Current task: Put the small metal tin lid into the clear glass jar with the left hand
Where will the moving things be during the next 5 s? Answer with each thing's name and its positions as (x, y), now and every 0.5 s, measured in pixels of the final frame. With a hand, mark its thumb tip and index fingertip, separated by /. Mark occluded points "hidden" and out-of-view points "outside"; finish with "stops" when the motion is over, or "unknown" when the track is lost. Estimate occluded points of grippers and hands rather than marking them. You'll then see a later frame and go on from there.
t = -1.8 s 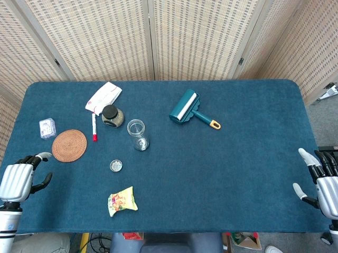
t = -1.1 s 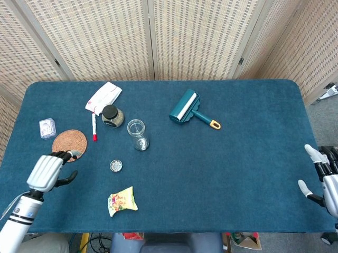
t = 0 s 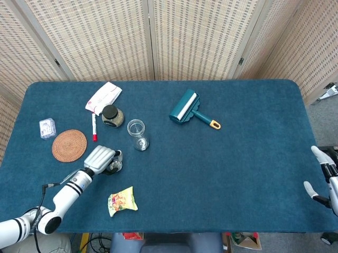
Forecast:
small metal tin lid: (116, 166) (116, 166) (116, 165) (116, 164) (107, 156) (108, 140) (121, 128) (133, 124) (134, 125) (136, 127) (136, 129)
left hand: (116, 169)/(120, 160) (116, 170)/(120, 161) (117, 169)/(119, 161) (116, 166)/(117, 160) (106, 157)/(107, 152) (107, 141)/(108, 136) (120, 129)/(122, 124) (133, 124)/(134, 120) (133, 125)/(134, 121) (135, 126)/(136, 122) (135, 125)/(138, 118)
right hand: (305, 183)/(313, 147) (308, 184)/(317, 149) (309, 185)/(318, 150) (309, 185)/(319, 150) (306, 184)/(315, 149) (304, 183)/(312, 148) (305, 183)/(314, 148) (309, 184)/(318, 149) (311, 185)/(321, 150) (312, 186)/(323, 151) (313, 187)/(324, 151)

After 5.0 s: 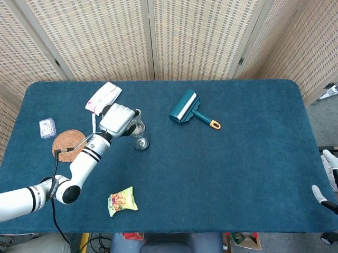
left hand: (135, 125)/(138, 118) (133, 126)/(137, 117) (130, 137)/(136, 124) (129, 143)/(135, 128) (129, 143)/(135, 128) (130, 144)/(135, 129) (129, 144)/(135, 129) (128, 144)/(134, 128) (128, 145)/(134, 130) (128, 144)/(134, 128) (125, 140)/(130, 123)

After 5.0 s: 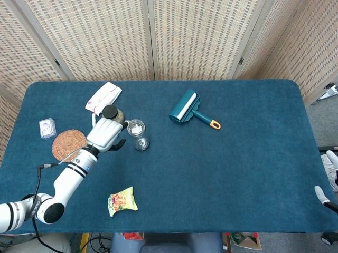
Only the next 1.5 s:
left hand: (125, 140)/(130, 123) (95, 141)/(99, 125) (70, 156)/(71, 138) (59, 170)/(59, 151)
right hand: (316, 187)/(328, 152) (313, 186)/(323, 150) (306, 184)/(312, 149) (300, 184)/(305, 150)

